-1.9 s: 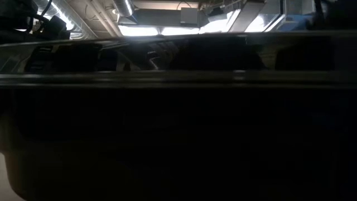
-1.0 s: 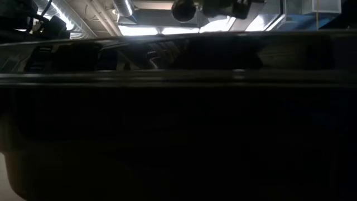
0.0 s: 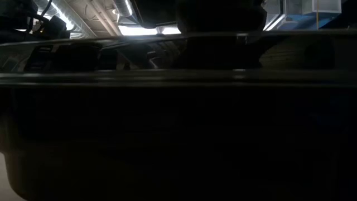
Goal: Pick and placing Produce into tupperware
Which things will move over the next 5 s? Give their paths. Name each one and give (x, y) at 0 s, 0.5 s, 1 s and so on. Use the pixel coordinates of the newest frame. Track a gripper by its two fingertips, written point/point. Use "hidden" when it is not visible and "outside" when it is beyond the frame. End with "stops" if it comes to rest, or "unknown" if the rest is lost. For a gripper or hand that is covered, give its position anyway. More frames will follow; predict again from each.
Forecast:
black plastic container: (181, 116) (181, 116) (181, 116) (182, 117) (186, 119) (189, 121) (193, 122) stops
right gripper: (206, 98)/(237, 98) (192, 112)/(223, 112) (190, 118)/(220, 118) (191, 118)/(221, 118) (199, 107)/(226, 107) (214, 82)/(233, 82) (230, 56)/(240, 56) (225, 73)/(250, 73) (218, 92)/(259, 92) (218, 95)/(259, 95) (218, 96)/(259, 96)

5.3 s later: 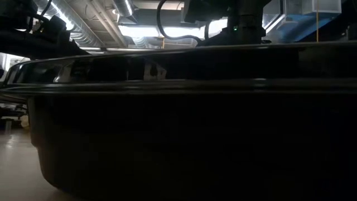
red toy produce: hidden hidden hidden hidden hidden hidden hidden hidden (190, 40) (184, 11) hidden
right gripper: (218, 96)/(259, 96) (215, 94)/(257, 94) (223, 106)/(262, 106) (229, 111)/(262, 111) (230, 109)/(258, 109) (231, 107)/(254, 107) (223, 100)/(244, 100) (188, 71)/(215, 71) (179, 48)/(218, 49) (178, 34)/(229, 39) (187, 58)/(233, 61)

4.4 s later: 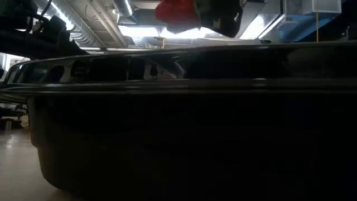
right gripper: (176, 29)/(229, 35) (185, 53)/(232, 56) (194, 77)/(236, 78) (195, 87)/(239, 87) (187, 84)/(240, 84) (206, 28)/(222, 47) (218, 68)/(249, 73) (227, 96)/(264, 96) (229, 107)/(263, 107) (229, 112)/(262, 112) (234, 112)/(257, 112)

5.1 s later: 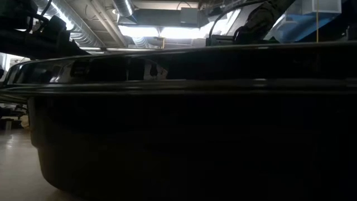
right gripper: (235, 112)/(255, 112) (237, 112)/(253, 112) (234, 105)/(249, 105) (219, 84)/(240, 83) (186, 42)/(224, 39) (192, 56)/(226, 54) (197, 70)/(228, 69) (213, 89)/(244, 89) (215, 98)/(256, 98) (207, 81)/(251, 81) (208, 43)/(245, 40)

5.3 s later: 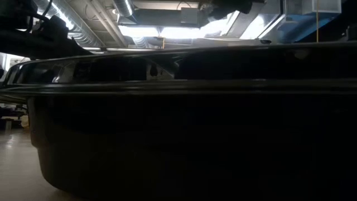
left gripper: (99, 61)/(105, 60) (99, 55)/(104, 54) (103, 49)/(108, 47) (126, 46)/(134, 43) (128, 56)/(143, 51) (106, 68)/(149, 48) (108, 81)/(153, 65) (120, 95)/(162, 83) (129, 99)/(162, 90) (137, 100)/(158, 94) (142, 99)/(156, 95)
right gripper: (212, 17)/(245, 11) (232, 35)/(255, 34) (247, 50)/(261, 51) (244, 49)/(258, 50) stops

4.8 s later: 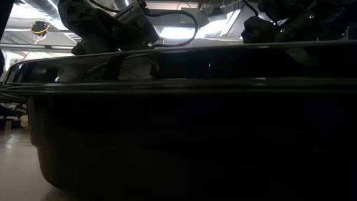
green leafy vegetable: hidden hidden hidden (191, 10) (248, 8) (259, 25) (257, 31) hidden hidden hidden hidden
left gripper: (142, 100)/(156, 96) (142, 98)/(156, 94) (153, 75)/(167, 70) (181, 12)/(198, 8) (238, 14)/(254, 10) (250, 32)/(267, 28) (247, 44)/(264, 40) (241, 75)/(258, 71) (238, 82)/(260, 76) (230, 83)/(266, 74) (230, 82)/(269, 72)

